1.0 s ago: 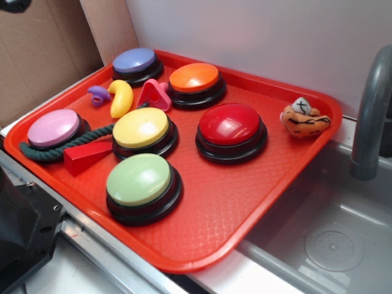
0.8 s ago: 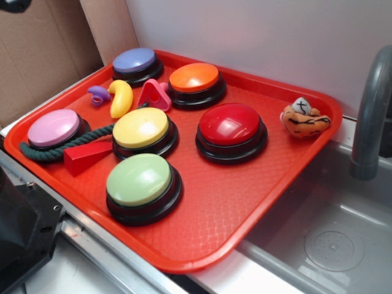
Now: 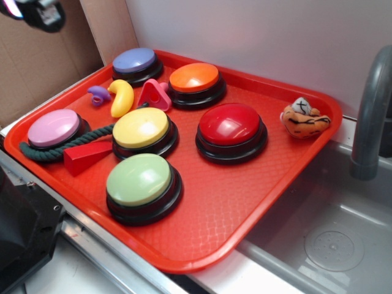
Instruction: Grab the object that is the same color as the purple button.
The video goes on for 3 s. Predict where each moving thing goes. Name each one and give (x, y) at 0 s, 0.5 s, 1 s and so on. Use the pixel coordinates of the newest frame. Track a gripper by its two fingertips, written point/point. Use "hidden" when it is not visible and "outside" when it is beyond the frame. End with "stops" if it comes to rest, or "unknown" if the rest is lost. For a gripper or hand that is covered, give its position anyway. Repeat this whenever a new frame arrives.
small purple toy: (99, 96) (99, 96) (99, 96) (99, 95) (96, 95) (94, 90) (93, 67)
robot's right gripper: (29, 18)/(57, 27) (58, 39)/(89, 41) (73, 64)/(106, 64) (78, 87)/(110, 88) (82, 101)/(111, 102) (89, 102)/(111, 103) (88, 78)/(111, 81)

